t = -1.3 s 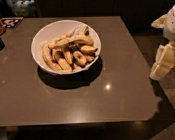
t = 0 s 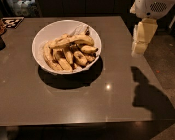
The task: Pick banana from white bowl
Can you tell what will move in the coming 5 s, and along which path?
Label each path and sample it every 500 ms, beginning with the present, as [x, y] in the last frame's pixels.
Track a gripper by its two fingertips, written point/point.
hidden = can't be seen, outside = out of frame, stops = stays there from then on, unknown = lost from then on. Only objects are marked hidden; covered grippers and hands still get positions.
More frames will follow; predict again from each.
robot gripper: [136, 56]/[130, 11] [132, 51]/[125, 6] [121, 45]/[112, 0] [107, 39]/[94, 1] [99, 38]/[87, 7] [94, 40]/[85, 16] [89, 42]/[83, 25] [89, 44]/[83, 28] [89, 47]/[82, 32] [89, 47]/[83, 34] [88, 44]/[83, 35]

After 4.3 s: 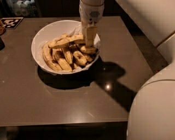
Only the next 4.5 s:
long spotted yellow banana: [72, 41] [72, 41] [72, 41] [74, 40] [77, 36] [84, 34] [90, 32] [96, 32] [100, 34] [102, 36]
robot gripper: [89, 48]/[83, 34] [88, 45]/[83, 34] [87, 43]/[83, 33] [87, 40]/[83, 30] [88, 35]/[84, 26] [91, 32]/[87, 21] [95, 29]/[90, 17] [99, 30]/[94, 17] [104, 32]/[100, 18] [108, 34]/[104, 19]

